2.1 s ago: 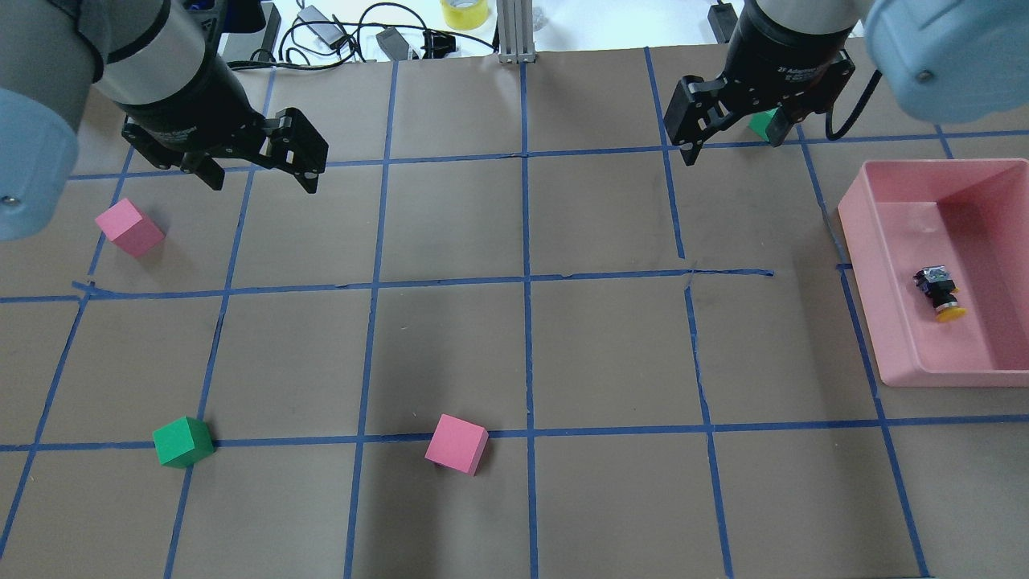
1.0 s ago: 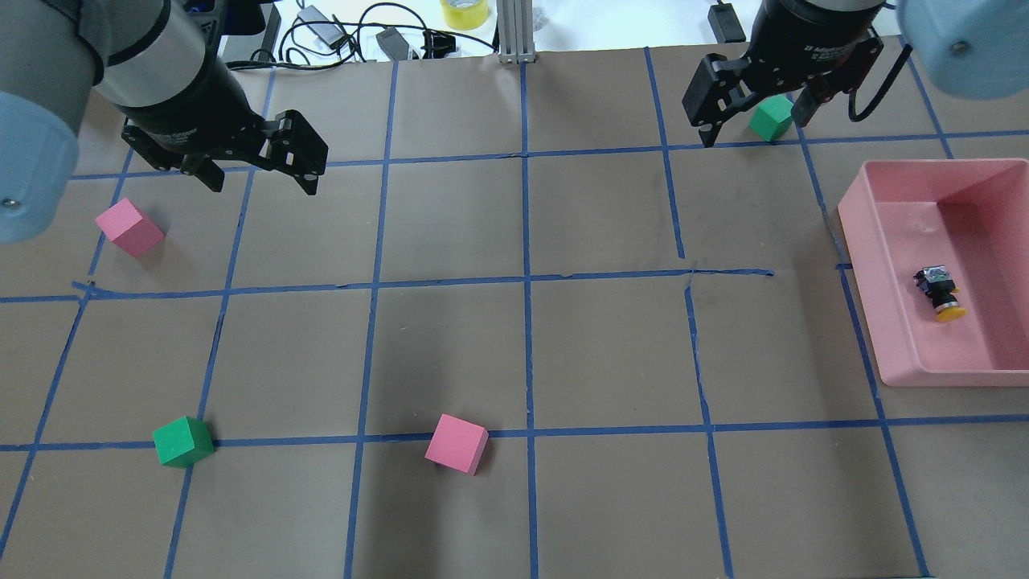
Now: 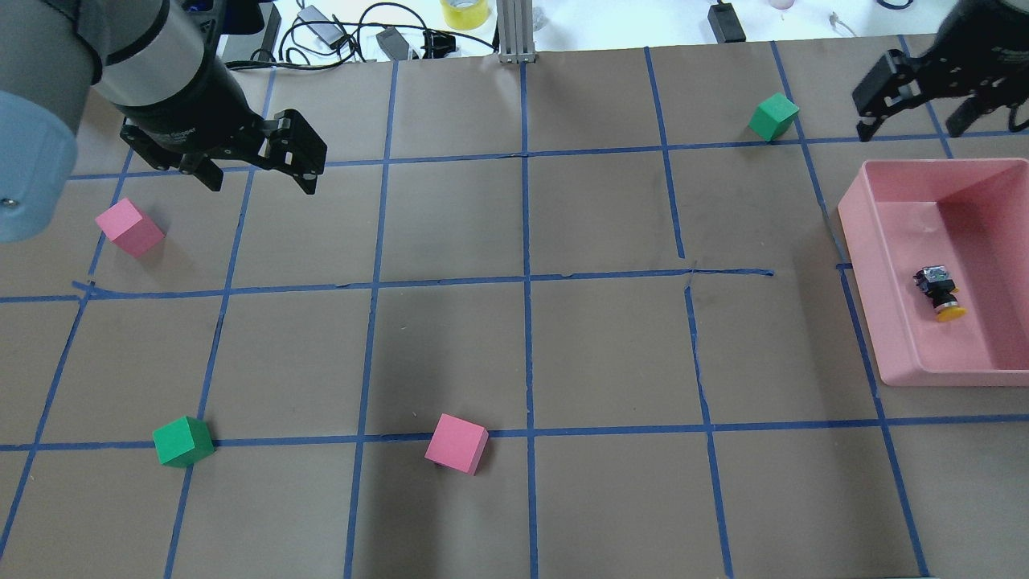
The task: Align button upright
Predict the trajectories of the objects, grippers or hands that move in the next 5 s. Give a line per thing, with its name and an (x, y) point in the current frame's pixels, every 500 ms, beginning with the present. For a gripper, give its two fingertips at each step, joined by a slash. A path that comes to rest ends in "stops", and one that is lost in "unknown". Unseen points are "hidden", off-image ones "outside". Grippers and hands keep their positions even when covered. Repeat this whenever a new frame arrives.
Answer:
robot's right gripper: (869, 135)/(953, 131) (939, 147)/(1019, 141) (965, 163)/outside (972, 181)/outside (940, 215)/(1009, 212) (919, 223)/(983, 221) (911, 224)/(974, 222) (907, 229)/(968, 227) (911, 243)/(971, 240) (911, 251)/(968, 248) (915, 259)/(973, 255)

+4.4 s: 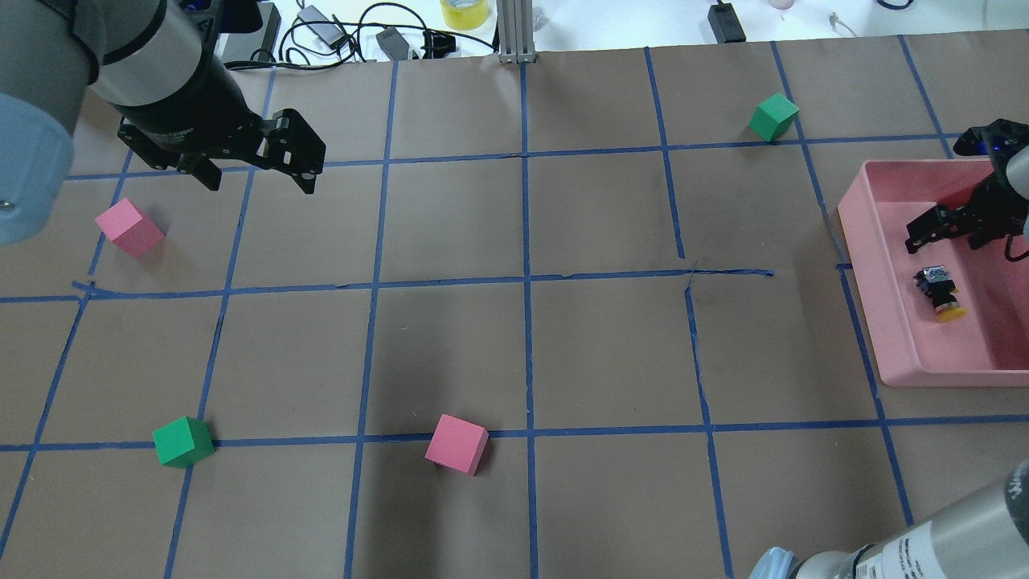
yellow-capped black push button: (939, 293) (939, 293) (939, 293) (939, 293) (939, 293) (939, 293) (939, 293) (939, 293) (941, 290) (962, 268) (978, 240)
robot's right gripper: (912, 250)/(970, 246) (913, 257)/(971, 253) (913, 265)/(972, 261) (909, 270)/(966, 265) (905, 274)/(962, 269) (903, 278)/(959, 274) (903, 280)/(956, 276) (910, 283)/(942, 280) (916, 280)/(940, 278) (930, 267)/(955, 265) (956, 227)/(983, 225)

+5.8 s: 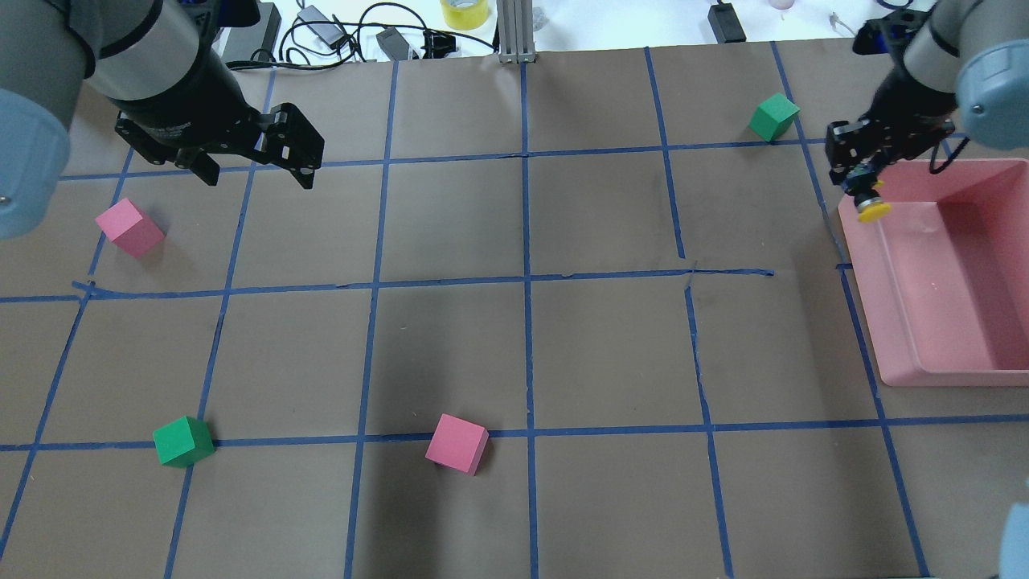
yellow-capped black push button: (865, 193) (715, 211) (571, 230) (519, 264) (513, 272) (515, 281) stops
robot's left gripper: (217, 179)/(305, 180) (218, 179)/(305, 180) (218, 179)/(305, 180) (219, 181)/(306, 182) (221, 181)/(308, 182) (220, 181)/(307, 182) (219, 180)/(306, 181) (223, 184)/(309, 185) (217, 151)/(305, 151) (248, 170)/(333, 163) (343, 197)/(424, 187)
robot's right gripper: (838, 179)/(867, 176) (667, 185)/(695, 186) (549, 215)/(575, 217) (501, 250)/(527, 252) (497, 257)/(522, 258) (500, 267)/(527, 268) (488, 262)/(541, 264) (532, 211)/(595, 211) (669, 167)/(747, 165) (715, 167)/(804, 155) (720, 154)/(811, 140)

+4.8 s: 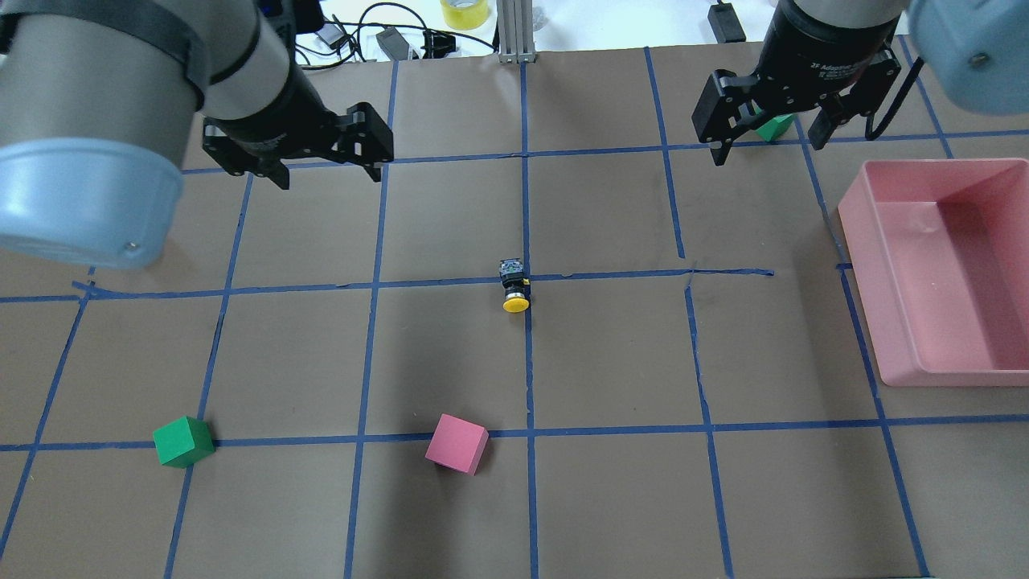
yellow-capped black push button: (514, 285) (514, 285) hidden hidden hidden hidden hidden hidden (498, 228) (505, 232) (516, 236)
robot's left gripper: (309, 187)/(392, 177) (381, 218)/(455, 206) (424, 247)/(491, 235) (460, 272)/(521, 258) (476, 281)/(532, 268) (485, 293)/(537, 285) (500, 292)/(526, 290) (498, 264)/(520, 262) (484, 233)/(506, 226) (498, 243)/(515, 227) (520, 257)/(531, 239)

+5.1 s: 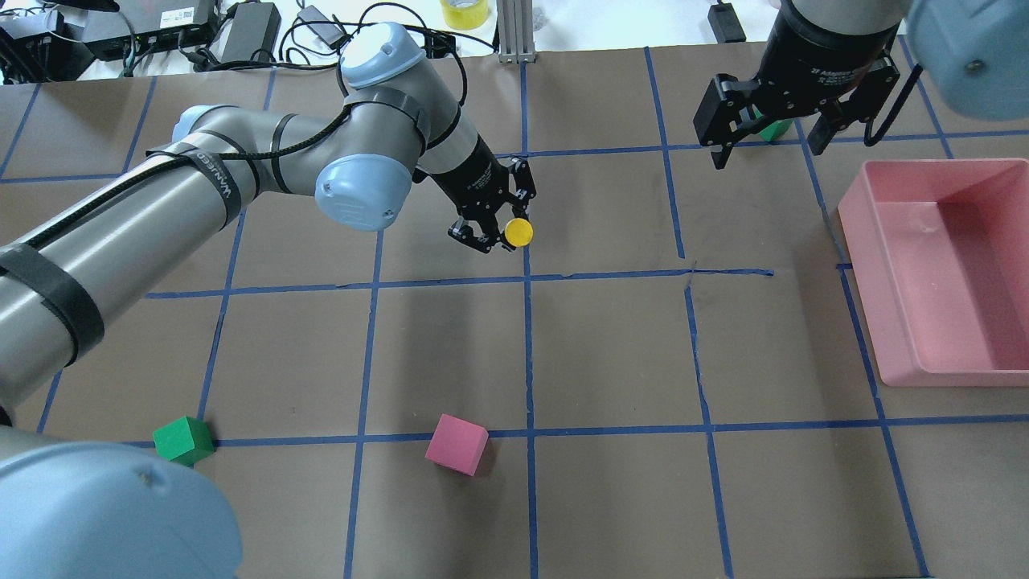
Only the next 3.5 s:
yellow-capped black push button: (518, 236) (525, 258) stops
robot's left gripper: (521, 261)/(532, 243) (524, 270)/(535, 251) (506, 263)/(534, 218) (476, 214)/(519, 161) (360, 215)/(440, 182) (265, 200)/(355, 203) (251, 184)/(339, 192) (254, 176)/(341, 176)

